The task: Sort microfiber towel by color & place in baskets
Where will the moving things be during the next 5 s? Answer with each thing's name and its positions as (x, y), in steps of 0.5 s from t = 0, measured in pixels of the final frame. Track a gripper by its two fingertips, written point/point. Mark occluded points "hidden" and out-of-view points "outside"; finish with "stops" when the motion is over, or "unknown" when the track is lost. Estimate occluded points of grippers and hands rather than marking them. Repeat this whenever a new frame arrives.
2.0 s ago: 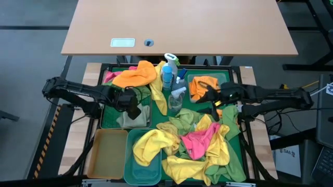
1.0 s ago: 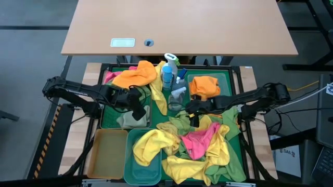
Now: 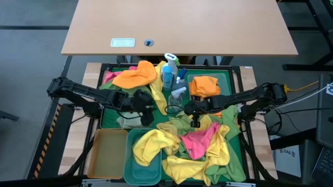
light green towel: (187, 120) (184, 118) (181, 118) (179, 118) (178, 117) (177, 116) (170, 109) (146, 96) (128, 105) (129, 108) (135, 108)
robot's left gripper: (156, 105)/(158, 110) (167, 111)/(168, 116) (174, 112)/(175, 117) (176, 111)/(177, 116) (177, 113)/(177, 114) (176, 113)/(176, 113) (168, 102)/(168, 102) (140, 88)/(140, 88) (125, 101)/(125, 101) (128, 103)/(129, 106) (128, 106)/(131, 111)
robot's right gripper: (187, 113)/(187, 113) (184, 111)/(184, 111) (179, 115)/(179, 115) (172, 113)/(172, 113) (171, 113)/(171, 112) (175, 115)/(174, 108) (195, 104)/(194, 97) (199, 108)/(199, 101) (199, 120)/(198, 114) (202, 136)/(199, 130) (206, 146)/(203, 139)

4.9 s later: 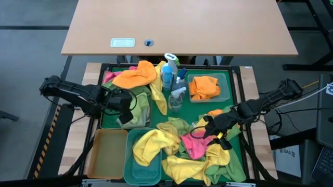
pink towel: (198, 140) (198, 140) (198, 140) (198, 140) (196, 138) (190, 132) (183, 125) (180, 126) (178, 127) (178, 126) (173, 125)
robot's left gripper: (128, 106)/(131, 111) (130, 107)/(132, 112) (130, 107)/(132, 112) (136, 108)/(138, 113) (150, 110)/(151, 116) (167, 118)/(167, 124) (177, 123)/(176, 129) (178, 121)/(178, 128) (179, 121)/(179, 127) (179, 123)/(179, 124) (173, 121)/(173, 121)
robot's right gripper: (207, 146)/(203, 139) (209, 151)/(206, 145) (204, 154)/(202, 147) (202, 150)/(202, 149) (198, 142)/(198, 141) (189, 126)/(189, 126) (184, 122)/(184, 122) (179, 124)/(179, 124) (178, 124)/(178, 124) (178, 125)/(177, 123) (181, 124)/(180, 116)

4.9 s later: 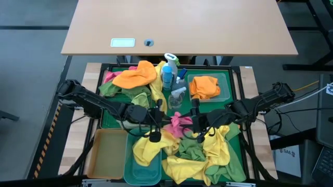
pink towel: (178, 125) (155, 125) (119, 141) (109, 146) (110, 150) stops
robot's left gripper: (176, 122)/(176, 122) (151, 115)/(151, 115) (118, 134)/(118, 134) (111, 139)/(111, 140) (111, 144)/(112, 146) (106, 143)/(108, 146) (113, 144)/(115, 148) (127, 151)/(128, 154) (140, 141)/(141, 145) (152, 133)/(152, 137) (160, 124)/(160, 128)
robot's right gripper: (180, 125)/(179, 117) (189, 122)/(188, 115) (193, 125)/(191, 117) (194, 130)/(192, 123) (194, 130)/(192, 123) (194, 131)/(192, 124) (191, 131)/(189, 125) (191, 133)/(190, 126) (192, 133)/(191, 127) (190, 135)/(189, 129) (188, 135)/(188, 134)

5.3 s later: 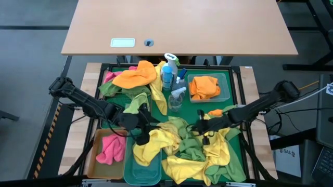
medium green towel: (190, 140) (191, 133) (192, 125) (191, 126) (190, 125) (189, 124) (187, 121) (174, 113) (156, 104) (139, 104) (127, 106)
yellow towel: (210, 135) (210, 135) (209, 136) (209, 136) (208, 136) (208, 136) (206, 135) (204, 134) stops
robot's left gripper: (160, 123)/(161, 127) (162, 120)/(162, 124) (167, 118)/(167, 122) (184, 119)/(184, 128) (192, 116)/(192, 125) (192, 120)/(192, 123) (191, 120)/(191, 120) (175, 111)/(175, 111) (149, 99)/(149, 99) (129, 104)/(129, 104) (112, 105)/(112, 105)
robot's right gripper: (188, 130)/(188, 130) (196, 118)/(196, 118) (200, 114)/(200, 114) (200, 115)/(200, 115) (196, 117)/(196, 117) (193, 118)/(193, 118) (193, 120)/(192, 114) (195, 119)/(195, 109) (194, 121)/(193, 112) (193, 123)/(192, 115) (193, 124)/(193, 115)

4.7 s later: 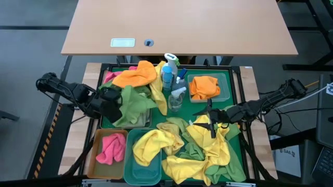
medium green towel: (133, 106) (123, 106) (123, 108) stops
yellow towel: (203, 134) (203, 134) (203, 134) (203, 134) (203, 134) (203, 134) (203, 134) (203, 134) (203, 135) (201, 137) (197, 137)
robot's left gripper: (121, 105)/(121, 105) (114, 105)/(114, 105) (122, 107)/(123, 109) (120, 111)/(122, 115) (124, 110)/(127, 114) (135, 110)/(137, 114) (135, 109)/(137, 113) (135, 109)/(137, 113) (140, 109)/(143, 113) (157, 117)/(159, 122) (172, 124)/(172, 129)
robot's right gripper: (193, 124)/(193, 115) (193, 124)/(193, 115) (193, 124)/(193, 115) (194, 124)/(193, 116) (199, 128)/(199, 121) (209, 148)/(207, 142) (211, 153)/(208, 146) (213, 151)/(211, 143) (211, 148)/(211, 147) (203, 144)/(203, 144) (200, 136)/(200, 136)

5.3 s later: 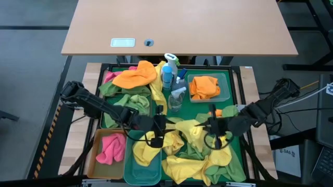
yellow towel: (193, 133) (186, 132) (181, 133) (181, 135) (181, 134) (182, 133) (166, 139) (149, 148) (146, 152) (150, 151) (151, 151)
robot's left gripper: (176, 125)/(175, 130) (182, 123)/(181, 129) (183, 123)/(183, 129) (188, 125)/(187, 134) (192, 127)/(191, 133) (189, 127)/(189, 127) (168, 135)/(168, 135) (141, 146)/(141, 147) (143, 150)/(143, 152) (140, 145)/(140, 151) (155, 131)/(156, 136)
robot's right gripper: (196, 128)/(196, 127) (189, 125)/(189, 125) (183, 127)/(183, 127) (181, 126)/(181, 126) (181, 126)/(181, 126) (182, 127)/(181, 125) (189, 124)/(188, 114) (193, 125)/(192, 116) stops

